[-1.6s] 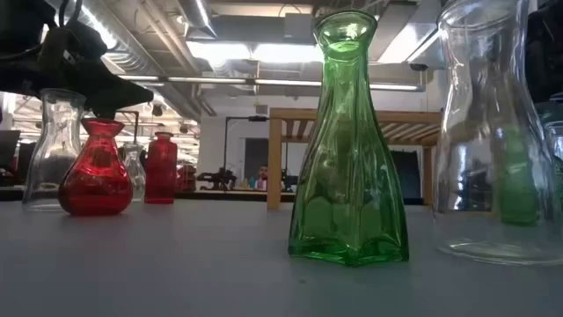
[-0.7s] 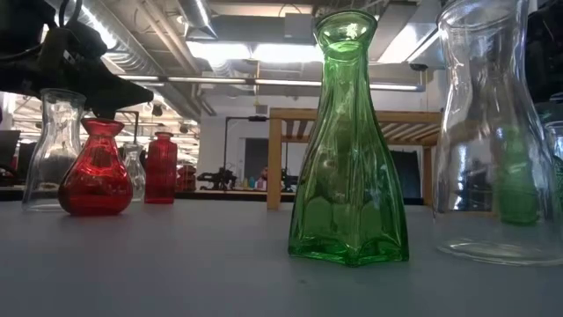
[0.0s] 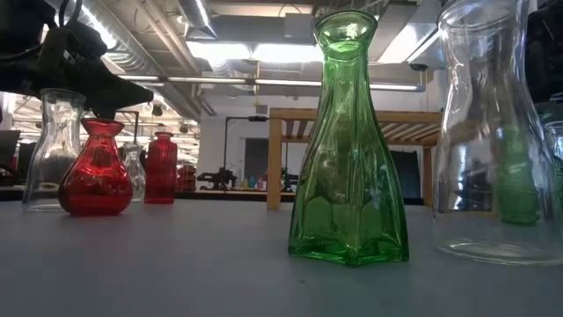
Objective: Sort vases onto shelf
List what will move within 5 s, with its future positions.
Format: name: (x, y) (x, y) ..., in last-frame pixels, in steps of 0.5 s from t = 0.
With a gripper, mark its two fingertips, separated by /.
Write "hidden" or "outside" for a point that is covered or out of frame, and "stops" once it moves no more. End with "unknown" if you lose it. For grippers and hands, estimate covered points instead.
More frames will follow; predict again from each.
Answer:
robot's left gripper: (153, 97)/(153, 97) (153, 97)/(153, 97) (153, 97)/(153, 97) (153, 97)/(153, 97) (155, 59)/(155, 59) (152, 11)/(152, 11) outside outside outside outside outside
robot's right gripper: (460, 81)/(460, 81) (460, 81)/(460, 81) (460, 81)/(460, 81) (460, 81)/(460, 81) (459, 82)/(459, 82) (458, 57)/(458, 57) (449, 38)/(449, 38) (458, 7)/(458, 7) outside (425, 4)/(425, 4) (423, 6)/(423, 6)

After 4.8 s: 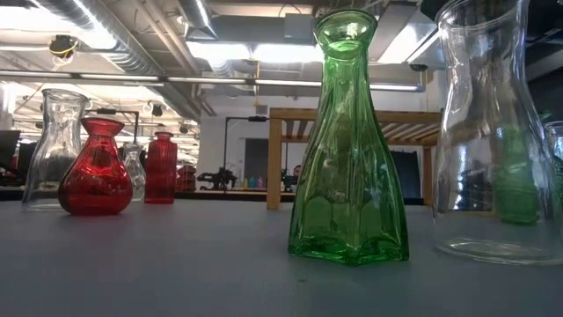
green faceted glass vase: (348, 151) (348, 151) (348, 151) (350, 142) (355, 97) (330, 70) (298, 48) (285, 56) (285, 69) (294, 91) (292, 105)
robot's left gripper: outside (301, 51)/(308, 3) (319, 105)/(333, 66) (350, 110)/(369, 79) (350, 59)/(359, 37) outside (296, 26)/(300, 17) (284, 42)/(288, 38) (284, 60)/(288, 57) (298, 74)/(301, 71) (293, 90)/(296, 87)
robot's right gripper: (423, 6)/(423, 6) (423, 6)/(423, 6) (423, 7)/(423, 7) (422, 11)/(422, 11) (422, 11)/(422, 11) (421, 11)/(421, 11) (410, 27)/(410, 27) (408, 41)/(408, 41) (408, 20)/(408, 20) stops

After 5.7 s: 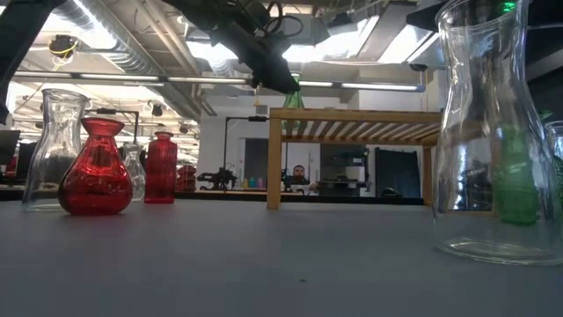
robot's left gripper: (294, 93)/(298, 90) (295, 91)/(300, 87) (296, 87)/(302, 83) (298, 84)/(306, 79) (297, 74)/(304, 69) (308, 36)/(314, 27) (335, 4)/outside (290, 18)/(291, 3) outside outside (358, 39)/(370, 22)
robot's right gripper: (407, 20)/(407, 20) (407, 19)/(407, 19) (407, 19)/(407, 19) (407, 19)/(407, 19) (407, 18)/(407, 18) (407, 15)/(407, 15) (407, 12)/(407, 12) (408, 10)/(408, 10) outside outside (403, 6)/(403, 6)

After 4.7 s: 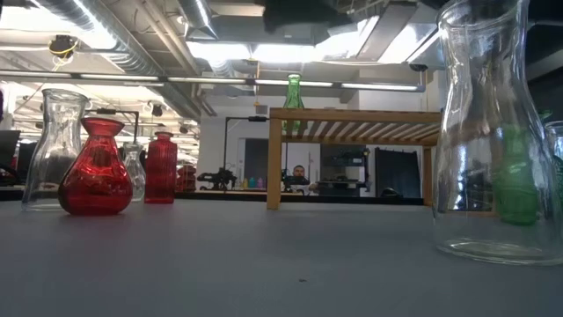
green embossed round vase: (523, 173) (523, 173) (523, 173) (523, 173) (523, 173) (523, 173) (523, 173) (514, 161) (469, 101) (425, 53) (389, 55)
robot's left gripper: (342, 16)/outside (359, 36)/(371, 19) (350, 22)/outside (289, 0)/outside (289, 9)/outside (289, 10)/outside (289, 10)/outside (289, 10)/outside (289, 13)/outside (289, 13)/outside (289, 23)/outside
robot's right gripper: outside outside outside (479, 48)/(478, 53) (538, 59)/(529, 72) (546, 105)/(529, 109) (542, 131)/(526, 132) (535, 138)/(530, 138) (494, 79)/(490, 81) (435, 3)/(433, 5) (365, 14)/(364, 15)

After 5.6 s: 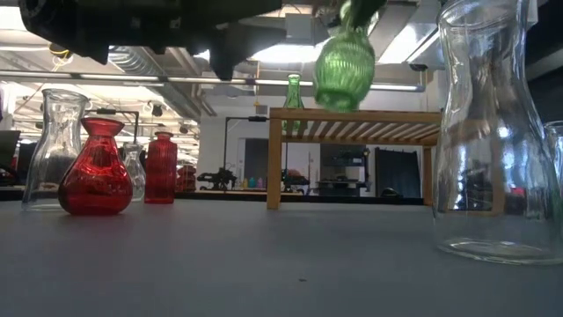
green embossed round vase: (346, 58) (352, 131) (353, 164) (336, 162) (335, 163) (334, 163) (341, 162) (350, 162) (351, 144) (340, 75) (314, 30)
robot's left gripper: (287, 34)/(283, 6) (281, 71)/(283, 52) (281, 73)/(283, 55) (281, 73)/(283, 54) (279, 79)/(282, 60) (295, 110)/(302, 94) (325, 132)/(337, 122) (356, 129)/(371, 121) (359, 123)/(370, 116) (341, 35)/(351, 19) (321, 1)/outside
robot's right gripper: (356, 29)/(354, 31) (356, 97)/(353, 98) (357, 126)/(353, 126) (346, 107)/(334, 112) (410, 39)/(389, 59) (452, 23)/(432, 43) (457, 29)/(435, 49) (455, 29)/(433, 48) (455, 30)/(433, 49) (454, 33)/(432, 51) (462, 37)/(433, 54)

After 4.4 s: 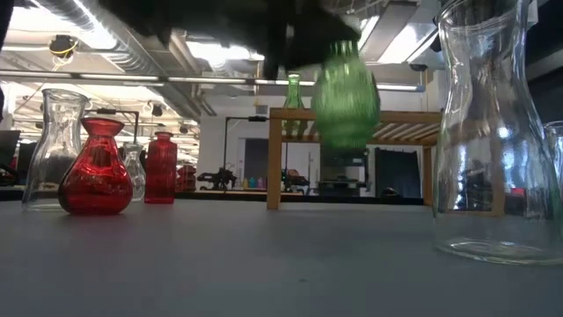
green embossed round vase: (346, 88) (318, 24) (297, 56) (300, 85) (298, 87) (296, 89) stops
robot's left gripper: (349, 53)/(360, 37) outside (304, 38)/(314, 32) (301, 66)/(312, 61) (297, 75)/(308, 70) (296, 76)/(307, 71) (295, 77)/(308, 71) (295, 73)/(310, 66) (295, 73)/(311, 65) (293, 73)/(313, 64) (295, 58)/(318, 47)
robot's right gripper: (455, 30)/(433, 50) (456, 38)/(430, 54) (467, 45)/(437, 57) (463, 48)/(434, 58) stops

